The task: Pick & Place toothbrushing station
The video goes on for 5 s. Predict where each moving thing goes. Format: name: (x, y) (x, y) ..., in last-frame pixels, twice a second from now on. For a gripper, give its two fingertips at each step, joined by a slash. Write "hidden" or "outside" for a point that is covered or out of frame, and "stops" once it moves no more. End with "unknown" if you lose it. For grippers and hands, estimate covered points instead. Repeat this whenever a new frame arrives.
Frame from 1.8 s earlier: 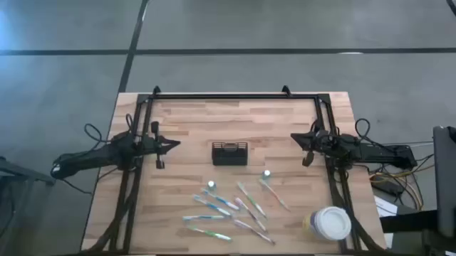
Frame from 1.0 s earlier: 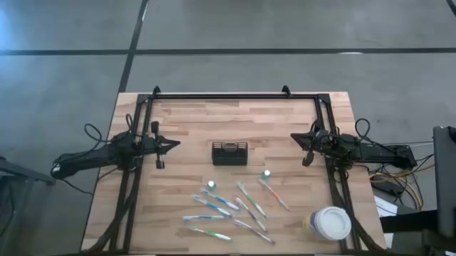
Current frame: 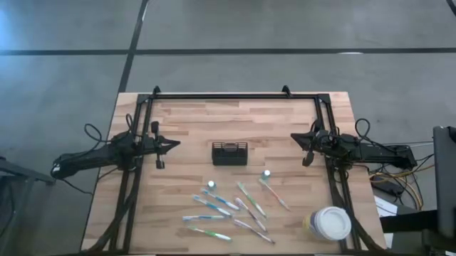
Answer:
robot's left gripper: (180, 143)/(180, 144) (180, 143)/(180, 144) (180, 143)/(180, 144) (180, 143)/(180, 144) (180, 143)/(180, 144) (180, 143)/(180, 144) (178, 140)/(178, 141) (174, 131)/(175, 132) (176, 134)/(176, 134) (179, 137)/(179, 137) (179, 138)/(179, 138)
robot's right gripper: (291, 135)/(291, 135) (291, 135)/(291, 135) (291, 135)/(291, 135) (291, 135)/(291, 135) (291, 135)/(291, 135) (291, 135)/(291, 135) (291, 135)/(291, 135) (291, 134)/(291, 134) (290, 129)/(290, 128) (287, 143)/(291, 137) (268, 162)/(269, 150)

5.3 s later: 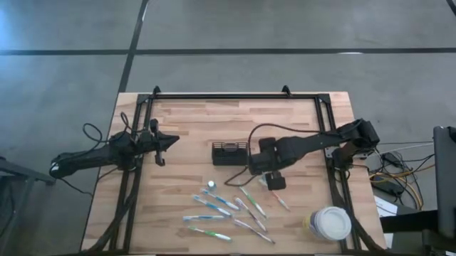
small teal toothpaste tube with white cap: (266, 176) hidden hidden hidden hidden (276, 174) hidden hidden hidden hidden hidden
robot's right gripper: (267, 174)/(264, 161) (267, 180)/(263, 169) (268, 180)/(263, 170) (267, 180)/(263, 172) (266, 176)/(264, 173) (262, 171)/(262, 171) (273, 178)/(273, 178) (275, 185)/(269, 178) (278, 184)/(269, 178) (280, 183)/(273, 179) (278, 182)/(274, 180)

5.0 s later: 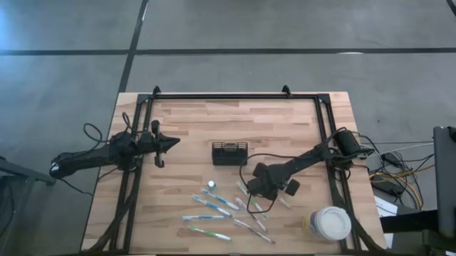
small teal toothpaste tube with white cap: hidden hidden hidden (237, 150) (227, 150) (225, 152) (225, 158) (246, 163) (255, 165) (255, 167) (253, 169)
robot's right gripper: (278, 182)/(274, 180) (269, 183)/(266, 181) (240, 164)/(239, 160) (236, 149)/(235, 145) (223, 150)/(223, 146) (222, 147)/(223, 143) (222, 155)/(222, 151) (244, 165)/(244, 161) (254, 167)/(255, 163) (252, 168)/(253, 165) (249, 170)/(250, 167)

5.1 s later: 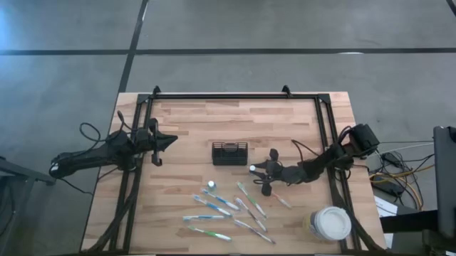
robot's right gripper: (249, 170)/(250, 167) (249, 171)/(250, 165) (248, 171)/(250, 164) (249, 172)/(251, 164) (257, 169)/(259, 159) (259, 167)/(261, 157) (254, 170)/(255, 161) (252, 172)/(253, 163) stops

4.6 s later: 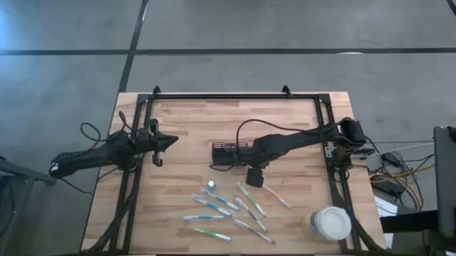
robot's right gripper: (251, 172)/(253, 164) (251, 171)/(252, 164) (252, 172)/(253, 166) (252, 171)/(253, 167) (251, 170)/(252, 166) (244, 167)/(244, 163) (239, 150)/(238, 145) (239, 143)/(236, 140) (235, 148)/(232, 145) (235, 150)/(231, 148) (234, 152)/(230, 150)

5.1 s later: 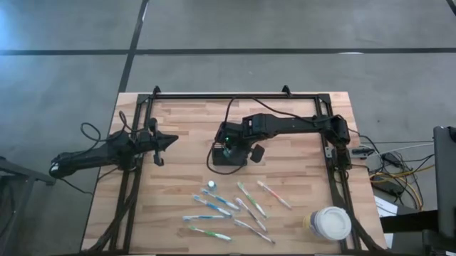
robot's left gripper: (178, 137)/(178, 138) (178, 137)/(178, 138) (178, 137)/(178, 138) (179, 138)/(179, 138) (179, 138)/(179, 138) (179, 138)/(179, 138) (179, 137)/(179, 138) (179, 137)/(179, 138) (178, 135)/(178, 136) (181, 129)/(181, 129) (197, 147)/(197, 149)
robot's right gripper: (234, 153)/(230, 151) (233, 154)/(229, 152) (232, 155)/(228, 153) (231, 157)/(227, 156) (232, 158)/(227, 156) (231, 158)/(225, 154) (226, 152)/(221, 148) (241, 129)/(241, 129) (272, 128)/(272, 128) (277, 132)/(277, 132) (276, 134)/(276, 134)

